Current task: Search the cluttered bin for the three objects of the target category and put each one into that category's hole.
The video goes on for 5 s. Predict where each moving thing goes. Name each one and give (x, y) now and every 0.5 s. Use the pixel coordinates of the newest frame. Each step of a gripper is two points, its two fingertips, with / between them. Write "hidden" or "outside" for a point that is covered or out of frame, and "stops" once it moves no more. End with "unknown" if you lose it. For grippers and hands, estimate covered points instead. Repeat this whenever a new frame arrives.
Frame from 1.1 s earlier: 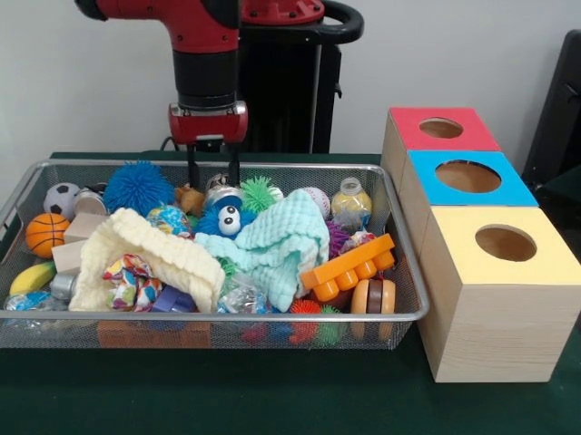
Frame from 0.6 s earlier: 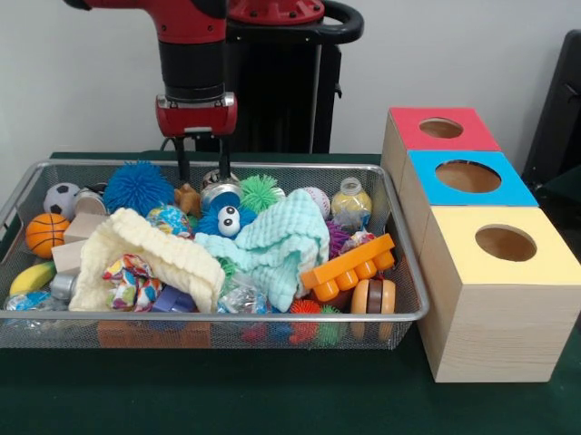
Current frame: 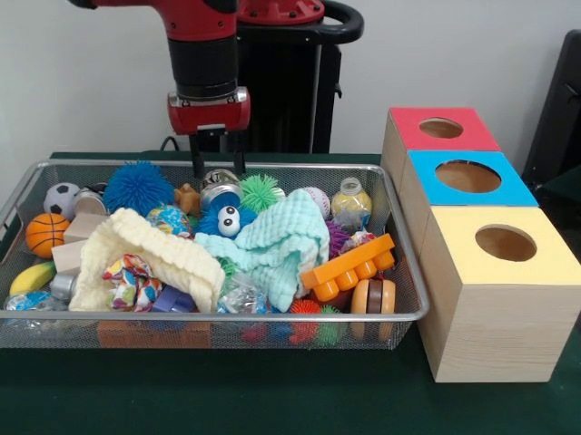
robot gripper: (199, 178)/(241, 174) (199, 186)/(239, 180) (187, 182)/(228, 177) (170, 164)/(213, 162) (166, 159)/(210, 160) (169, 167)/(213, 169) (163, 177)/(207, 181) (168, 192)/(209, 196) (198, 215)/(239, 215) (206, 220)/(247, 218) (192, 206)/(233, 203)

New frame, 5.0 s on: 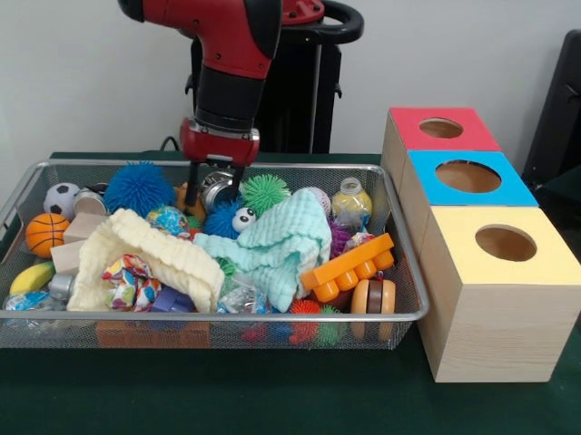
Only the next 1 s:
robot gripper: (190, 205)/(231, 201) (147, 192)/(186, 198) (158, 192)/(196, 199)

